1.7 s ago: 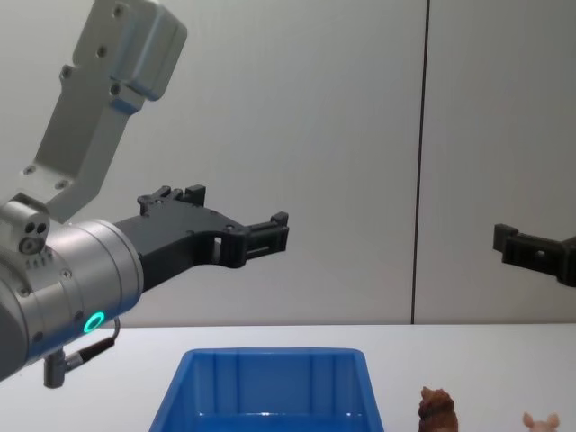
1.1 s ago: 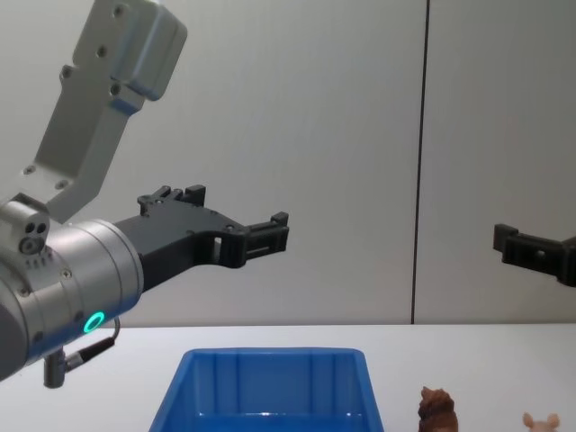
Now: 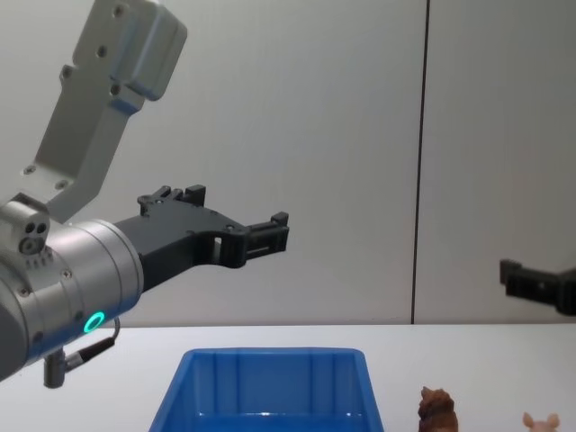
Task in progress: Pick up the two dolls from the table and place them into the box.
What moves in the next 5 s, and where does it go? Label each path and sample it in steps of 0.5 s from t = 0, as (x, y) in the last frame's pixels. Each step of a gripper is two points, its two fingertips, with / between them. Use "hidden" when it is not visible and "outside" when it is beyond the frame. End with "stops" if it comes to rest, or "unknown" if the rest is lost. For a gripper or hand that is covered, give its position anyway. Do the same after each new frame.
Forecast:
pink toy pig: (542, 425) (542, 425) (542, 425) (542, 424) (542, 420) (542, 416) (521, 377) (468, 330) (391, 342) (307, 388) (197, 428)
right gripper: (507, 272)/(574, 252) outside outside outside outside (526, 430)/(558, 430) (504, 399)/(536, 394) (451, 355)/(483, 346) (374, 345)/(408, 332) (290, 353)/(327, 334) (238, 379)/(295, 346)

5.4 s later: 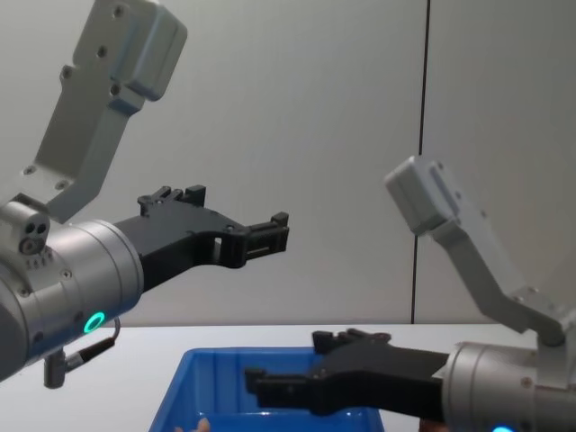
brown toy lion: (437, 414) (437, 414) (437, 414) (437, 414) (437, 414) (437, 414) (437, 412) (432, 388) (403, 344) (347, 309) (247, 423)
right gripper: (253, 381)/(321, 343) (315, 368)/(388, 332) (389, 378)/(469, 348) (427, 413)/(514, 385) (422, 425)/(508, 409) (419, 430)/(504, 423) outside outside (397, 376)/(431, 366) (342, 340)/(376, 330) (260, 363)/(311, 337)

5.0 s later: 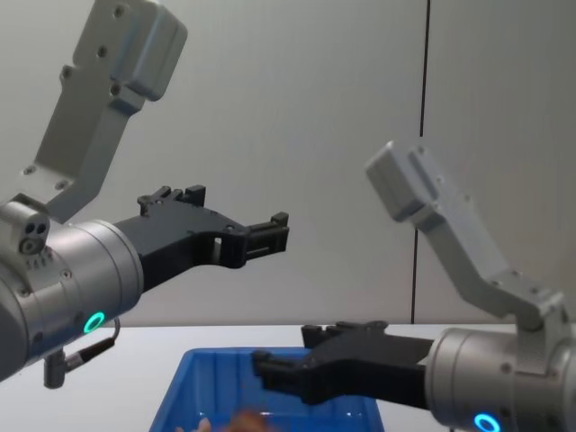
brown toy lion: (247, 423) (230, 421) stops
left gripper: (282, 225)/(198, 196) (282, 225)/(198, 196) (282, 225)/(198, 196) (280, 226)/(197, 197) (264, 232)/(181, 204) (206, 267)/(122, 243) (152, 317)/(69, 298) (117, 367)/(31, 352) (99, 408)/(13, 396) (99, 428)/(14, 423) outside
right gripper: (260, 363)/(311, 337) (250, 360)/(321, 325) (311, 334)/(386, 304) (381, 327)/(462, 303) (415, 329)/(499, 308) (424, 329)/(510, 309) stops

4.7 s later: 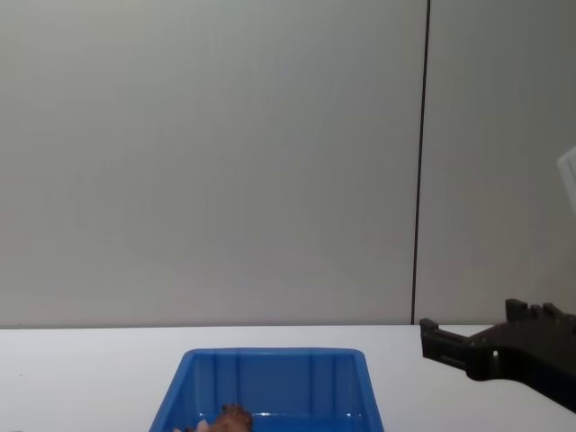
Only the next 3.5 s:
round blue toy: hidden hidden hidden (89, 407) (143, 337) (215, 371) hidden hidden
left gripper: (101, 430)/(16, 430) outside outside (108, 388)/(76, 385) (161, 317)/(131, 315) (236, 282)/(203, 278) (298, 275)/(246, 268) (325, 276)/(260, 268)

